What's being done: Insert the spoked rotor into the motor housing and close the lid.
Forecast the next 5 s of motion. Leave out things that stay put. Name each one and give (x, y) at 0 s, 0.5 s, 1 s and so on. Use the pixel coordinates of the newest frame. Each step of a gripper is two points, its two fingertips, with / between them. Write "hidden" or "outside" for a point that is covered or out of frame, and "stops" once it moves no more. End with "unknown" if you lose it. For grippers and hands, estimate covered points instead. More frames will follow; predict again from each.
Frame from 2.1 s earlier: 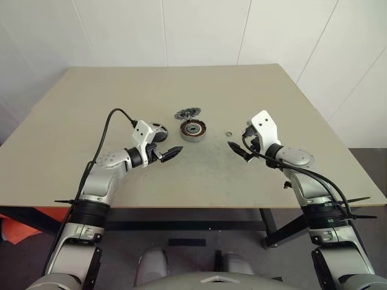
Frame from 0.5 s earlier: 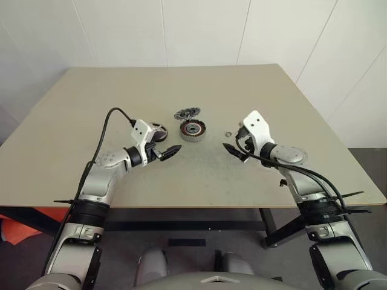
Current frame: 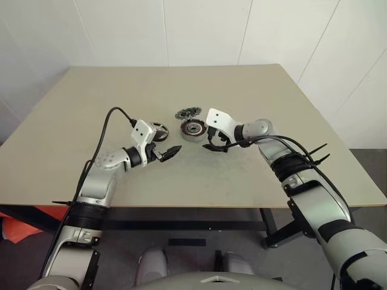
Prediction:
motor housing with attached circuit board: (193, 129) (193, 129) (189, 129) (189, 129) (189, 129) (189, 129) (191, 127) (193, 125) (201, 127) (201, 129) (206, 136)
left gripper: (166, 132)/(182, 146) (166, 143)/(180, 158) (168, 147)/(184, 162) (167, 148)/(182, 163) (165, 148)/(181, 162) (164, 147)/(180, 161) (164, 144)/(179, 158) stops
right gripper: (202, 146)/(215, 130) (204, 147)/(212, 129) (198, 141)/(205, 123) (195, 142)/(200, 123) (190, 140)/(195, 122) (189, 138)/(195, 122) (190, 136)/(196, 121) (191, 136)/(198, 120) (195, 138)/(205, 122) (199, 140)/(208, 123) (206, 147)/(212, 130)

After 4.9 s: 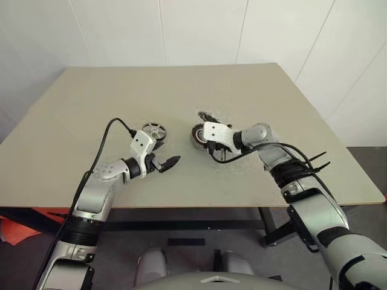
motor housing with attached circuit board: (204, 135) (201, 140) (194, 146) (191, 149) stops
right gripper: (204, 146)/(210, 129) (201, 152)/(207, 135) (196, 159)/(201, 140) (198, 164)/(202, 142) (221, 159)/(224, 141) (240, 129)/(248, 120) (239, 124)/(250, 118) (227, 130)/(238, 125) (223, 133)/(234, 129) (222, 133)/(232, 128) (220, 134)/(229, 129)

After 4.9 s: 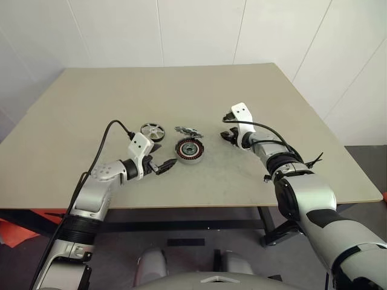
left gripper: (162, 145)/(177, 159) (161, 145)/(177, 158) (161, 145)/(177, 158) (161, 144)/(177, 157) (155, 144)/(171, 156) (148, 143)/(165, 156) (144, 143)/(160, 155) stops
right gripper: (220, 134)/(230, 129) (221, 134)/(225, 132) (224, 126)/(228, 124) (226, 124)/(229, 121) (210, 133)/(214, 130) (195, 142)/(198, 139) (186, 148)/(189, 145) (187, 149)/(191, 146) (187, 149)/(191, 146) (185, 151)/(189, 148) (186, 148)/(190, 145)

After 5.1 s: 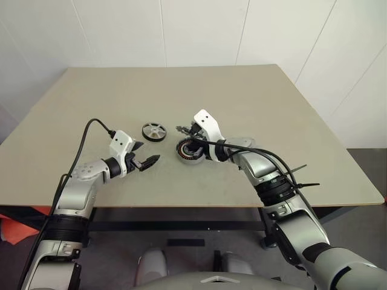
spoked rotor: (154, 132) (154, 132) (154, 132) (154, 132) (154, 132) (154, 132) (154, 132) (154, 132) (156, 132) (158, 142) (160, 152)
left gripper: (145, 143)/(161, 155) (145, 144)/(161, 155) (147, 145)/(163, 157) (148, 146)/(164, 158) (145, 145)/(161, 154) (141, 145)/(158, 149) (143, 145)/(158, 143) (147, 139)/(156, 132) (149, 136)/(153, 130) (150, 146)/(153, 141) (150, 156)/(153, 151)
right gripper: (187, 147)/(190, 144) (187, 148)/(191, 146) (187, 147)/(191, 145) (186, 147)/(190, 144) (193, 143)/(199, 139) (201, 138)/(208, 134) (208, 135)/(215, 131) (209, 135)/(215, 132) (209, 138)/(215, 135) (215, 138)/(221, 135) (221, 137)/(227, 134)

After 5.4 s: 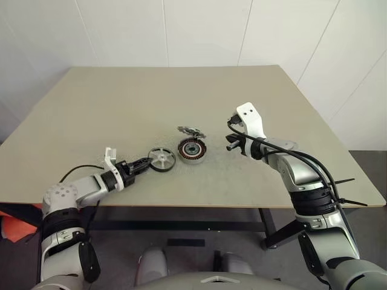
spoked rotor: (161, 159) (187, 169) (201, 169) (207, 156) (202, 147) (198, 143) (196, 145) (194, 145) stops
left gripper: (150, 164)/(153, 159) (174, 168)/(177, 163) (186, 167)/(190, 161) (193, 156)/(198, 149) (189, 148)/(196, 142) (186, 145)/(192, 139) (184, 144)/(190, 137) (182, 144)/(187, 136) (177, 141)/(179, 131) (169, 139)/(172, 130) (163, 139)/(166, 129)
right gripper: (226, 137)/(231, 134) (230, 139)/(235, 135) (231, 139)/(237, 136) (230, 140)/(236, 137) (229, 141)/(234, 138) (228, 141)/(234, 138) (228, 141)/(233, 138) (228, 141)/(233, 138) (227, 141)/(233, 138) (216, 139)/(222, 136) (201, 136)/(208, 133)

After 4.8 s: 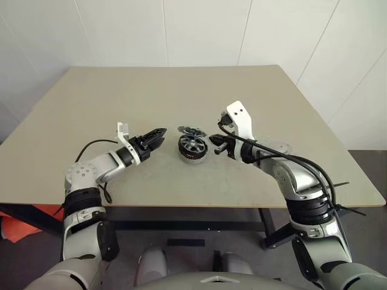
left gripper: (164, 138)/(167, 129) (161, 139)/(163, 130) (156, 140)/(159, 131) (152, 141)/(155, 132) (152, 143)/(155, 134) (153, 144)/(156, 136) (153, 146)/(156, 138) (155, 145)/(159, 140) (159, 146)/(166, 146) (166, 147)/(175, 156) (166, 150)/(175, 159)
right gripper: (209, 137)/(215, 134) (198, 137)/(204, 134) (193, 139)/(199, 136) (188, 140)/(194, 137) (188, 141)/(194, 138) (188, 143)/(194, 140) (188, 144)/(193, 141) (201, 154)/(205, 147) (206, 161)/(209, 149) (198, 161)/(200, 145) (196, 163)/(198, 145)

